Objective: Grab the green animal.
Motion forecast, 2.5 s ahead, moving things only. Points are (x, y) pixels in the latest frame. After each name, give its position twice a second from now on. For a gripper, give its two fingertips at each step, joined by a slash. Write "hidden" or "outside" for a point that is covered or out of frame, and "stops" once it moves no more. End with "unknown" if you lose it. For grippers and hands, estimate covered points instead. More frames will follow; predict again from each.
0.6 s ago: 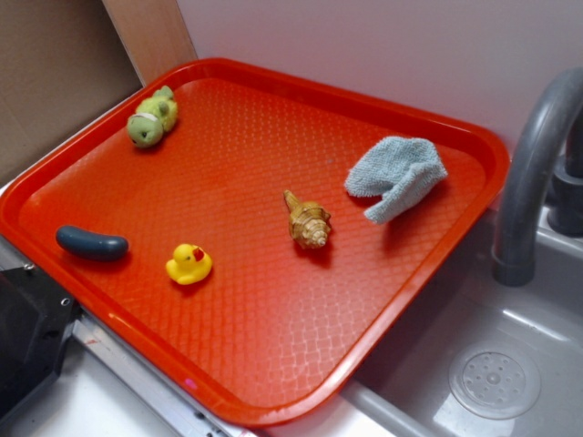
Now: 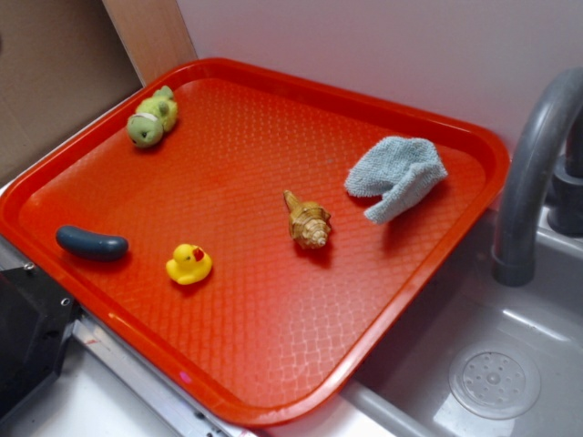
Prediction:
robot's right gripper: outside (49, 66)/(108, 48) (101, 80)/(156, 68) (133, 106)/(186, 100) (149, 116)/(196, 114) (152, 118)/(195, 116)

